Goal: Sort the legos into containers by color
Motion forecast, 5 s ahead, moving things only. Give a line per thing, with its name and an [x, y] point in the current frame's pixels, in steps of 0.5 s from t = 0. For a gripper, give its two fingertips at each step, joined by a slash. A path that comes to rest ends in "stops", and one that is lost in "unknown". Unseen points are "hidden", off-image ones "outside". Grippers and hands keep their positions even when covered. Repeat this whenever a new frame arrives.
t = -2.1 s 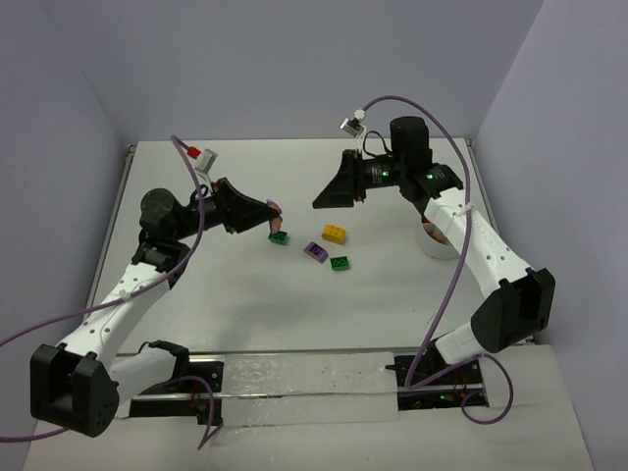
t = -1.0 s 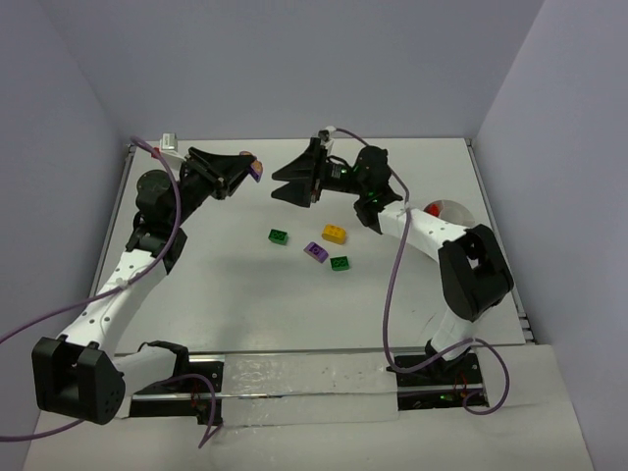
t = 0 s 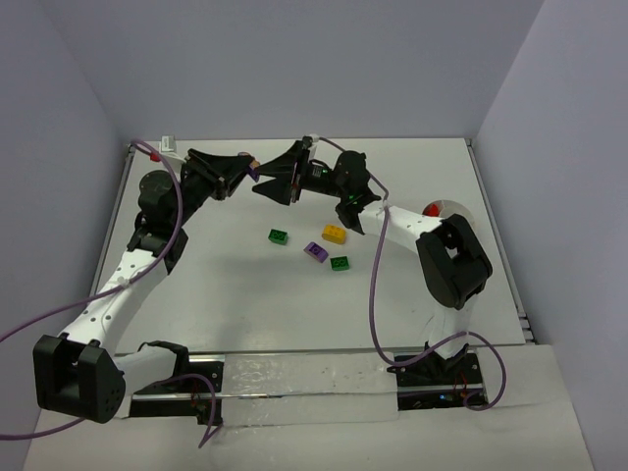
purple lego piece: [251, 167] [253, 170] [254, 172] [291, 167] [385, 164] [474, 210] [484, 231] [471, 232] [465, 232] stops
robot's left gripper: [249, 163]/[250, 156] [252, 167]/[252, 160] [253, 168]/[253, 161] [249, 183]/[254, 161] [239, 175]/[259, 176] [245, 183]/[265, 190] [245, 187]/[264, 195] [238, 190]/[261, 198] stops
robot's right gripper: [254, 170]/[253, 187] [255, 173]/[254, 184] [256, 171]/[256, 182] [268, 171]/[270, 179] [394, 172]/[403, 168] [497, 217]/[507, 208] [494, 234]/[501, 224] [478, 234]/[485, 225] [474, 235]/[481, 227] [472, 236]/[481, 225] [447, 201]/[462, 184]

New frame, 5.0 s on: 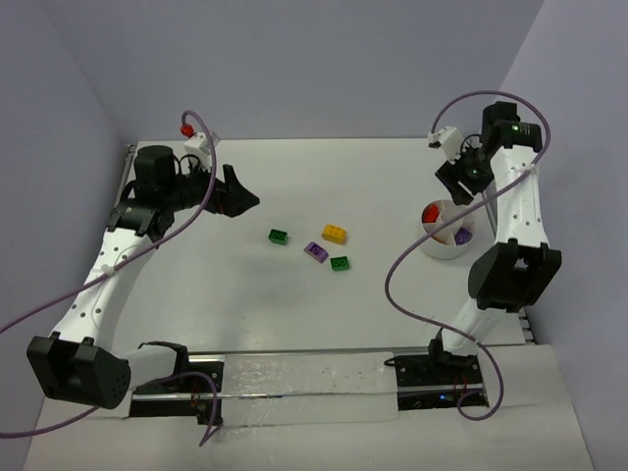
purple lego piece: [316, 252] [316, 252] [316, 252] [317, 251] [320, 249] [326, 243] [346, 224] [406, 221] [472, 233] [479, 230] [473, 228]
robot's left gripper: [235, 191]/[259, 199] [221, 189]/[246, 193] [214, 183]/[238, 183] [214, 183]/[238, 182] [215, 183]/[238, 183] [215, 183]/[239, 183] [218, 183]/[241, 184] [216, 179]/[239, 181] [221, 177]/[245, 180] stops
robot's right gripper: [454, 203]/[468, 187] [319, 246]/[328, 228] [295, 251]/[303, 238] [306, 255]/[314, 241] [308, 250]/[313, 242] [315, 246]/[318, 241] [338, 206]/[342, 203] [409, 207]/[414, 206] [477, 221]/[482, 222] [482, 218]/[487, 219] [477, 215]/[482, 217]

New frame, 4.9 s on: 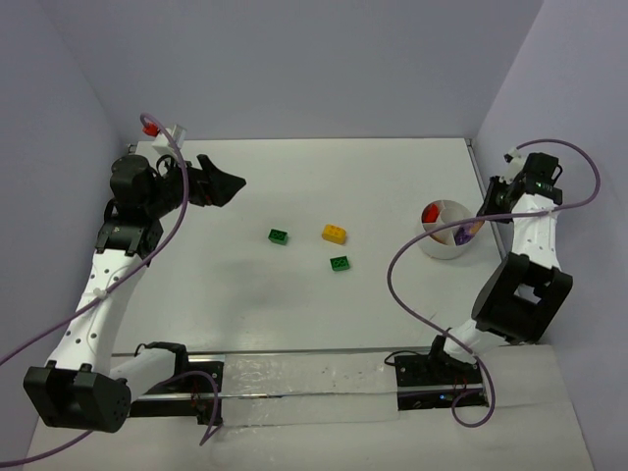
purple lego piece: [475, 228] [467, 231] [461, 236] hidden hidden [461, 236] [461, 236] [461, 236] hidden [461, 236] [461, 236]
green lego brick: [339, 263] [339, 263] [339, 263] [339, 263] [339, 263] [339, 263] [340, 263] [343, 258] [355, 211] [421, 186] [475, 190]
robot's left gripper: [220, 176]/[244, 179] [220, 177]/[245, 180] [221, 177]/[245, 181] [229, 187]/[250, 195] [223, 183]/[243, 189] [222, 184]/[242, 190] [222, 184]/[242, 189] [223, 185]/[242, 189] [223, 184]/[242, 189] [223, 180]/[243, 184] [226, 176]/[248, 181]
robot's right gripper: [479, 215]/[484, 216] [471, 216]/[480, 219] [457, 207]/[478, 211] [350, 219]/[360, 202] [331, 271]/[331, 253] [335, 273]/[334, 255] [336, 269]/[336, 257] [339, 271]/[338, 259] [326, 259]/[326, 249] [421, 166]/[432, 162] [469, 185]/[480, 185]

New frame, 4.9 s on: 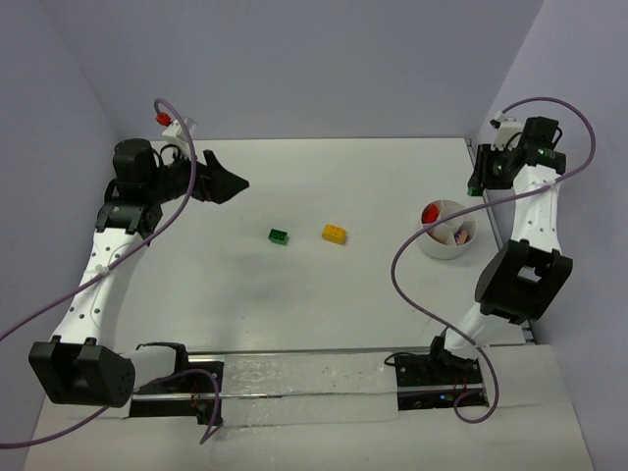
green lego brick: [475, 189] [472, 197] [470, 202] [469, 204] hidden hidden hidden hidden hidden hidden hidden
green lego brick: [278, 236] [278, 236] [278, 236] [278, 236] [278, 236] [278, 236] [278, 236] [278, 236] [279, 239] [316, 210] [430, 205]
robot's left gripper: [226, 176]/[248, 181] [226, 175]/[248, 181] [227, 176]/[248, 182] [227, 176]/[249, 182] [227, 176]/[249, 182] [226, 176]/[248, 181] [203, 167]/[222, 168] [202, 165]/[221, 167] [203, 167]/[222, 168] [204, 167]/[223, 170] [219, 170]/[239, 177]
robot's right gripper: [469, 184]/[481, 184] [464, 196]/[474, 196] [465, 197]/[476, 197] [458, 200]/[475, 200] [448, 201]/[466, 200] [394, 177]/[415, 167] [280, 226]/[295, 204] [265, 245]/[278, 223] [271, 242]/[276, 234] [303, 216]/[310, 209] [423, 198]/[431, 193]

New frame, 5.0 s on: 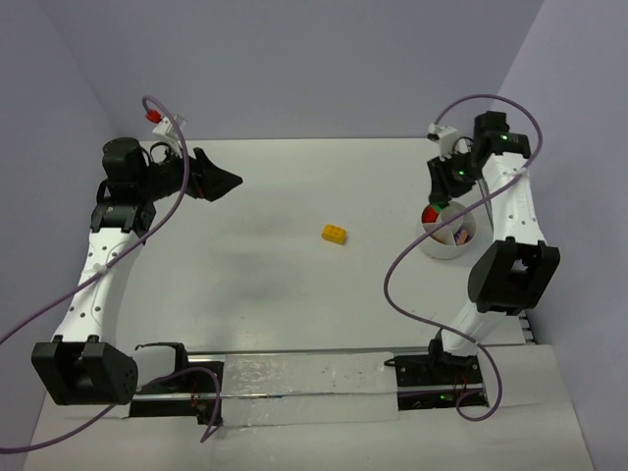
green lego brick: [439, 205] [483, 216] [479, 208] [472, 209] [465, 214] hidden hidden hidden hidden hidden hidden
yellow lego brick: [334, 234] [334, 234] [334, 234] [334, 234] [334, 234] [334, 234] [334, 234] [334, 234] [334, 234] [336, 237] [381, 202]
robot's right gripper: [430, 201]/[439, 196] [474, 214]/[483, 210] [471, 206]/[479, 202] [462, 205]/[471, 202] [455, 209]/[471, 204] [452, 190]/[470, 184] [336, 209]/[347, 192] [325, 240]/[335, 222] [327, 247]/[334, 231] [335, 247]/[338, 237] [330, 239]/[334, 230]

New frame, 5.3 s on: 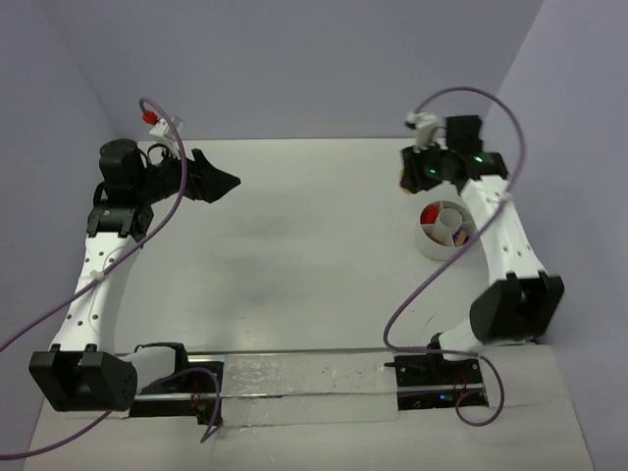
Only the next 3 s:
yellow lego brick: [406, 182] [449, 196] [452, 199] [449, 212] [449, 217] [448, 223] hidden
robot's left gripper: [218, 172]/[239, 178] [226, 172]/[247, 180] [225, 172]/[247, 179] [226, 173]/[248, 178] [226, 172]/[248, 178] [225, 169]/[247, 174] [199, 188]/[228, 190]
robot's right gripper: [399, 185]/[410, 180] [444, 196]/[455, 195] [447, 198]/[458, 198] [446, 210]/[457, 210] [444, 207]/[463, 207] [437, 195]/[468, 195] [350, 177]/[379, 166]

